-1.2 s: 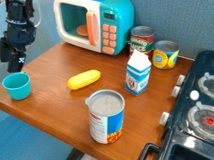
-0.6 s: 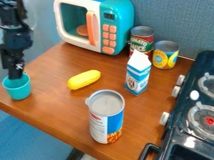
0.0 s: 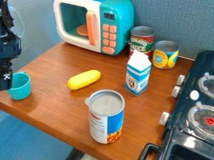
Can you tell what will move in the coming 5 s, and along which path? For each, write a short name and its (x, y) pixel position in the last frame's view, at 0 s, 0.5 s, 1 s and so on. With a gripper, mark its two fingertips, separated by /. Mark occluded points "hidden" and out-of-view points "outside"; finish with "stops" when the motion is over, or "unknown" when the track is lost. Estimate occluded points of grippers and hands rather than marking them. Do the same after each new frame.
teal plastic cup: (17, 86) (17, 86) (17, 86) (17, 86) (17, 86) (19, 84) (20, 83) (32, 77) (52, 68) (68, 61) (68, 62)
black robot gripper: (4, 89)/(0, 78) (4, 92)/(0, 81) (8, 92)/(1, 81) (14, 93)/(7, 82) (23, 96)/(15, 84) (29, 99)/(21, 84) (25, 96)/(21, 89) (35, 90)/(33, 85) (54, 80)/(52, 75) (69, 71)/(67, 67) (66, 66)/(63, 60)

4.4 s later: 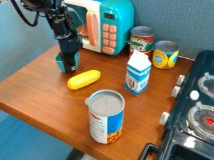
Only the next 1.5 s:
black robot gripper: (70, 72)/(68, 68) (67, 67)/(64, 62) (64, 62)/(60, 55) (40, 60)/(34, 51)

